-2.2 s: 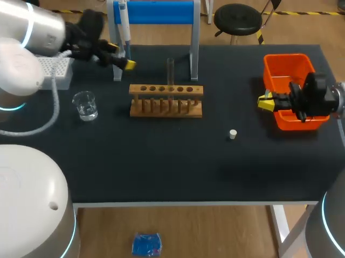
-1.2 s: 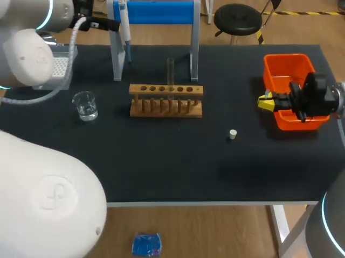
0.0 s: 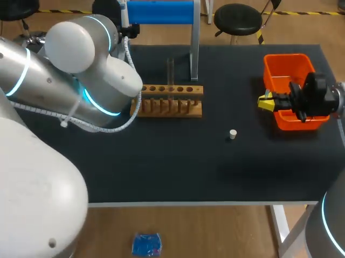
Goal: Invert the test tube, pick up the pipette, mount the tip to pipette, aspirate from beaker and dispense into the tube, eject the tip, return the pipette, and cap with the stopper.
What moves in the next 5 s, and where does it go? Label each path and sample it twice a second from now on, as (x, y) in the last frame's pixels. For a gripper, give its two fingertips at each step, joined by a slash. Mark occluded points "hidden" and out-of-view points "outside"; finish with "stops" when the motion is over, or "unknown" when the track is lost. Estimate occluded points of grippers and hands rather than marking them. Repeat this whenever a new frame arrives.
robot's left gripper: (107, 24)/(134, 25) (107, 15)/(133, 16) (110, 13)/(135, 13) (112, 12)/(136, 12) (113, 10)/(137, 10) (114, 9)/(138, 10) (115, 9)/(135, 10) (120, 10)/(130, 11) (121, 11)/(130, 11) (122, 11)/(129, 12) (121, 7)/(128, 7)

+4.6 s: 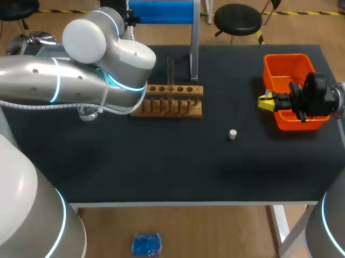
white and blue pipette: (127, 28) (128, 25) (128, 21) (123, 19) (121, 21) (124, 27) (115, 29) (131, 20) (149, 20) (160, 27) (166, 33)
robot's left gripper: (122, 11)/(129, 11) (120, 4)/(128, 5) outside outside outside (124, 5)/(130, 8) (112, 8)/(117, 12) outside outside (168, 0)/(167, 7) (173, 7)/(171, 13)

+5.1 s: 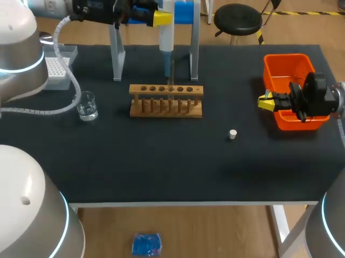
white and blue pipette: (167, 34) (169, 36) (170, 38) (171, 39) stops
translucent blue pipette tip: (266, 98) (266, 98) (266, 98) (266, 98) (238, 100) (211, 101) (187, 97) (176, 93) stops
robot's left gripper: (174, 9)/(173, 16) (178, 14)/(176, 20) stops
robot's right gripper: (257, 103)/(256, 102) (257, 103)/(256, 102) (257, 103)/(256, 102) (257, 103)/(256, 102) (235, 102)/(234, 101) (202, 106)/(202, 104) (177, 100)/(177, 98) (167, 97)/(167, 96) stops

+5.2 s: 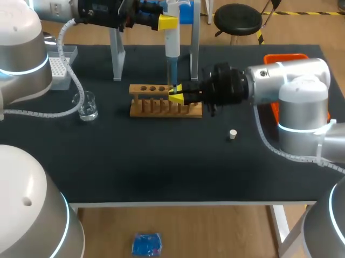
white and blue pipette: (173, 39) (173, 39) (173, 38) (173, 37) (172, 38) (172, 39) (172, 39) (172, 39) (164, 39) (123, 37) (87, 42)
translucent blue pipette tip: (175, 94) (175, 92) (174, 92) (174, 91) (174, 91) (173, 92) (173, 92) (173, 92) (166, 92) (128, 87) (97, 88)
robot's left gripper: (179, 14)/(178, 20) (179, 14)/(178, 20) (179, 14)/(178, 20) (179, 13)/(178, 19) (179, 10)/(178, 15) (179, 15)/(178, 21) (179, 15)/(178, 21) (179, 15)/(178, 21) (179, 16)/(178, 21) (133, 12)/(131, 19) (84, 25)/(82, 31)
robot's right gripper: (167, 97)/(166, 96) (166, 96)/(166, 94) (165, 96)/(165, 95) (165, 94)/(165, 93) (167, 91)/(167, 89) (170, 96)/(168, 80) (193, 116)/(188, 92) (201, 118)/(196, 96) stops

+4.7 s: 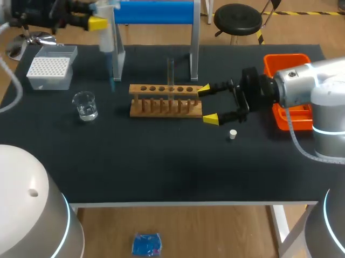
white and blue pipette: (106, 37) (74, 46) (71, 47) stops
translucent blue pipette tip: (113, 85) (87, 90) (84, 90) stops
robot's left gripper: (109, 15)/(107, 21) (76, 26)/(74, 32) (73, 27)/(71, 32) stops
robot's right gripper: (201, 118)/(196, 96) (201, 118)/(196, 96) (201, 118)/(196, 96) (201, 118)/(196, 96) (201, 118)/(196, 96) (198, 118)/(194, 96) (166, 124)/(169, 102) (141, 123)/(148, 101) (124, 124)/(132, 102) (115, 125)/(124, 104) (111, 124)/(120, 103)

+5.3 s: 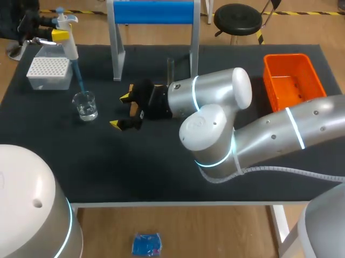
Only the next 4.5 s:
white and blue pipette: (69, 47) (69, 47) (69, 47) (69, 52) (70, 55) (72, 58) (72, 62) (72, 64) stops
translucent blue pipette tip: (82, 90) (82, 90) (82, 90) (82, 94) (83, 96) (85, 99) (86, 100) stops
robot's left gripper: (71, 27)/(69, 33) (71, 27)/(69, 33) (71, 27)/(69, 33) (70, 32)/(68, 38) (71, 36)/(69, 41) (73, 39)/(71, 44) (73, 43)/(71, 48) (72, 45)/(70, 50) stops

